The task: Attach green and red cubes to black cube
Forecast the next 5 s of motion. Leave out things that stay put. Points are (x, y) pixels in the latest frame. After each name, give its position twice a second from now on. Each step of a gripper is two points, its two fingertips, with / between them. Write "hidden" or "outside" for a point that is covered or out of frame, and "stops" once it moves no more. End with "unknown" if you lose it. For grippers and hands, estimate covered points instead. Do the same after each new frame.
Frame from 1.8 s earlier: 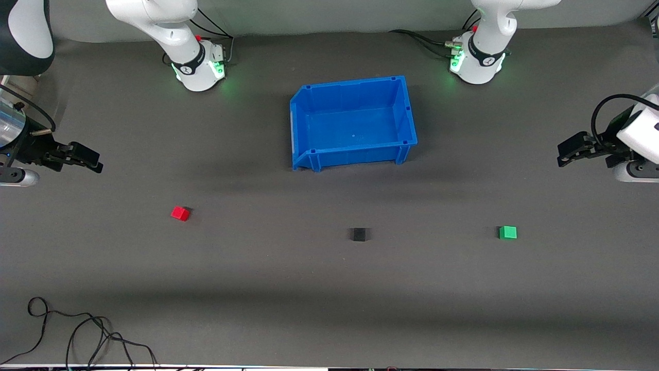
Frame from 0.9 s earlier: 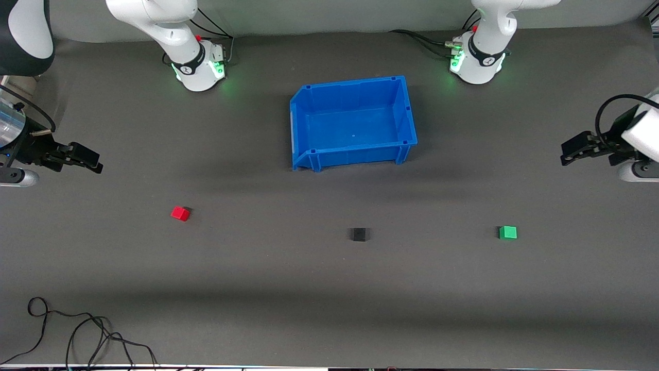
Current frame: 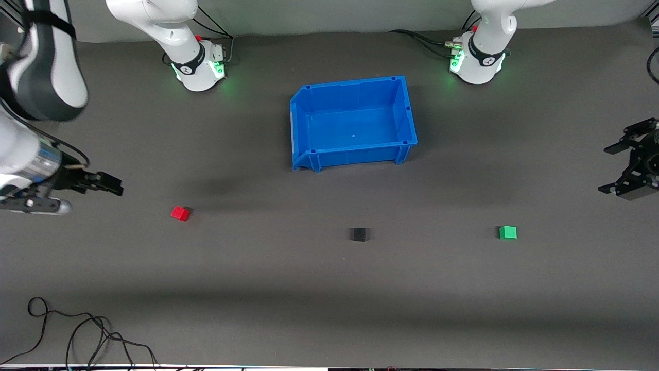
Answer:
red cube: (181, 213) (181, 213) (181, 213) (181, 213) (181, 213) (181, 213) (179, 218) (179, 223) (207, 231) (260, 239) (304, 240)
green cube: (508, 233) (508, 233) (508, 233) (508, 233) (508, 233) (508, 233) (508, 233) (502, 239) (468, 244) (422, 241) (391, 238)
robot's left gripper: (602, 189)/(607, 153) (596, 206)/(586, 167) (561, 235)/(555, 201) (532, 243)/(529, 214) (517, 247)/(513, 219) (511, 245)/(507, 219) (509, 239)/(507, 228) (512, 248)/(510, 236) (468, 253)/(466, 240) (421, 250)/(421, 238) (386, 244)/(385, 233)
robot's right gripper: (88, 191)/(121, 193) (125, 206)/(151, 211) (156, 212)/(178, 219) (170, 215)/(191, 222) (172, 216)/(189, 222) (176, 218)/(187, 222) (175, 220)/(184, 224) (168, 225)/(177, 231) (200, 228)/(205, 239) (261, 239)/(262, 251) (306, 234)/(306, 246)

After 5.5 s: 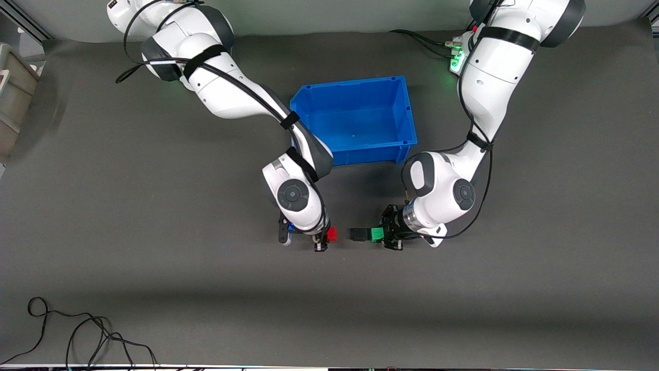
red cube: (331, 234) (340, 231) (344, 231) stops
robot's left gripper: (378, 242)/(376, 230) (371, 239)/(370, 227) (366, 236)/(366, 225) (370, 243)/(368, 221) (402, 255)/(401, 226) (478, 245)/(486, 216) (544, 213)/(564, 191) (563, 181)/(597, 172) (572, 161)/(613, 157) (560, 163)/(603, 162) (563, 162)/(607, 163)
robot's right gripper: (326, 230)/(326, 241) (338, 225)/(338, 236) (340, 226)/(339, 237) (341, 229)/(341, 239) (336, 230)/(336, 256) (279, 241)/(285, 272) (165, 196)/(188, 222) (64, 167)/(100, 177) (63, 183)/(98, 188) (67, 179)/(101, 184) (65, 177)/(99, 182)

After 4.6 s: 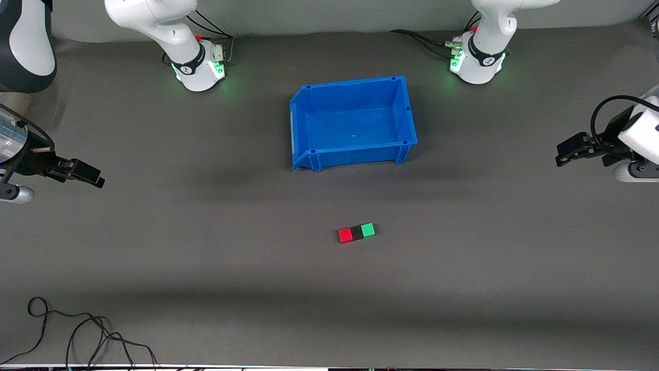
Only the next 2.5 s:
robot's right gripper: (68, 180)/(102, 184) (61, 177)/(96, 181) (44, 173)/(79, 177) (51, 175)/(87, 178) stops

